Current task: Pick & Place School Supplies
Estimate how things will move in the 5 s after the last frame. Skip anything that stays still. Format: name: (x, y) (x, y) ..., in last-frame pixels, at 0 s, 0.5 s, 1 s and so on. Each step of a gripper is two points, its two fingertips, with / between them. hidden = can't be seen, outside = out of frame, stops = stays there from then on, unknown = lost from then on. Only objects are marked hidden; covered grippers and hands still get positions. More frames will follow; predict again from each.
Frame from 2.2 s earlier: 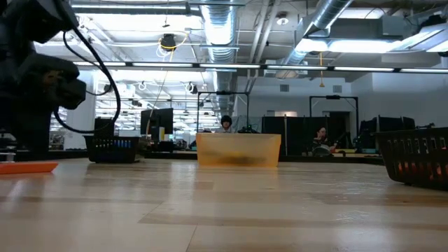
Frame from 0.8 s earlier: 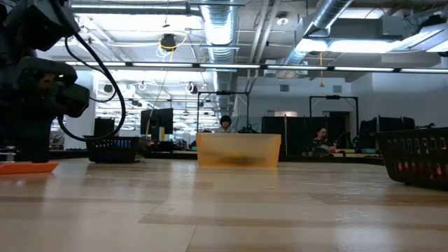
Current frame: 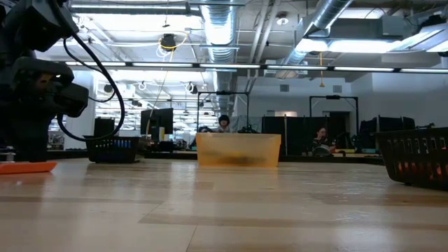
orange eraser: (24, 167) (20, 164) (20, 169) (21, 168) (22, 168) (23, 169) (23, 169) (23, 169) (26, 169) (58, 159) (80, 158)
robot's left gripper: (19, 179)/(19, 179) (2, 183)/(2, 183) (7, 172)/(7, 172) (15, 134)/(22, 122) outside/(7, 165) (4, 190)/(25, 184) outside/(29, 188) outside/(29, 189) (12, 192)/(21, 191) (46, 186)/(51, 184) (226, 100)/(226, 100)

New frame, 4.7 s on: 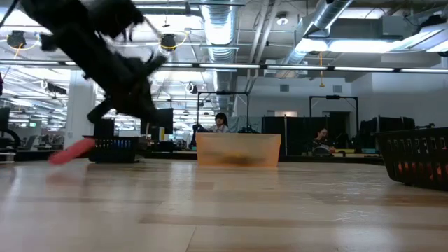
orange eraser: (72, 151) (86, 163) (88, 165) (88, 165) (88, 165) (92, 166) (91, 166) (91, 163) stops
robot's left gripper: (161, 126)/(162, 125) (244, 94)/(244, 94) (150, 91)/(150, 91) (95, 84)/(95, 84) (82, 160)/(82, 160) (102, 167)/(102, 167) (110, 138)/(110, 138) (83, 162)/(83, 162) (73, 171)/(73, 171) (78, 168)/(78, 168) (81, 166)/(81, 166)
robot's right gripper: outside outside (278, 4)/(278, 10) (225, 40)/(225, 40) (216, 43)/(216, 43) (218, 41)/(218, 41) (219, 41)/(219, 41) stops

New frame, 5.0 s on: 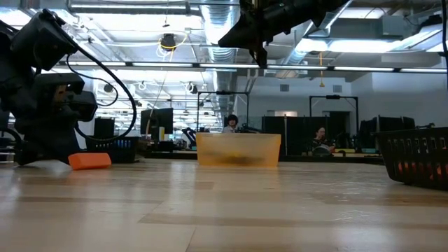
orange eraser: (90, 161) (90, 161) (90, 161) (92, 162) (96, 164) (99, 165) stops
robot's left gripper: (81, 166)/(81, 166) (80, 167)/(80, 167) (81, 167)/(81, 167) (84, 163)/(84, 163) (87, 161)/(87, 161) (101, 150)/(101, 150) (101, 153)/(101, 153) (104, 152)/(104, 152) (99, 167)/(99, 167) (89, 175)/(89, 175) (85, 178)/(85, 178)

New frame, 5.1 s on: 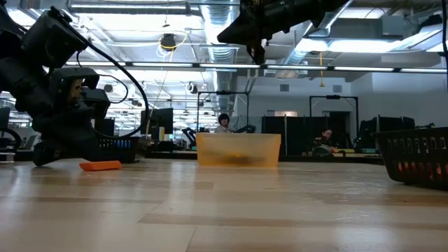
robot's left gripper: (85, 179)/(85, 179) (84, 179)/(84, 179) (84, 179)/(84, 179) (86, 178)/(86, 178) (65, 184)/(65, 184) (76, 156)/(76, 156) (148, 37)/(148, 37) (129, 47)/(129, 47) (110, 47)/(110, 47) stops
robot's right gripper: (219, 39)/(219, 39) (219, 38)/(219, 38) (219, 38)/(219, 38) (219, 39)/(219, 39) (220, 38)/(220, 38) (227, 32)/(227, 32) (229, 59)/(229, 59) (140, 88)/(140, 88) (107, 142)/(107, 142) (125, 143)/(125, 143) (113, 145)/(113, 145)

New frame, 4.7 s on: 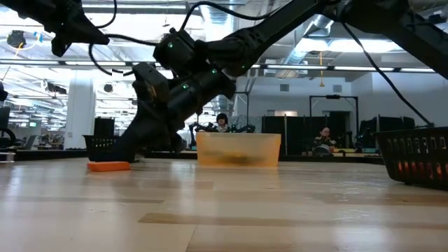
robot's left gripper: (109, 46)/(109, 46) (109, 46)/(109, 46) (108, 48)/(108, 48) (108, 48)/(108, 48) (108, 48)/(108, 48) (108, 48)/(108, 48) (108, 48)/(108, 48) (103, 72)/(103, 72) (124, 83)/(125, 83) (131, 125)/(136, 119) (121, 143)/(137, 132)
robot's right gripper: (120, 146)/(120, 146) (114, 149)/(114, 149) (117, 159)/(117, 159) (123, 165)/(123, 165) (126, 167)/(126, 167) (129, 171)/(129, 171) (151, 191)/(151, 191) (173, 163)/(176, 167) (205, 44)/(207, 52) (229, 10)/(230, 17) outside/(234, 7)

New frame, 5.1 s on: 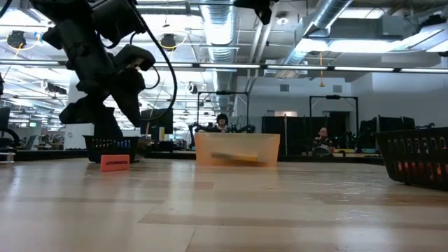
orange eraser: (115, 162) (115, 162) (115, 162) (211, 88) (280, 52) (373, 64) (447, 73) hidden hidden hidden hidden
robot's left gripper: (122, 141)/(138, 129) (110, 165)/(129, 155) (107, 182)/(120, 178) (219, 91)/(220, 89) (289, 50)/(289, 47) (408, 29)/(409, 24) outside outside outside outside outside
robot's right gripper: outside/(234, 4) outside outside outside outside outside outside outside outside outside outside

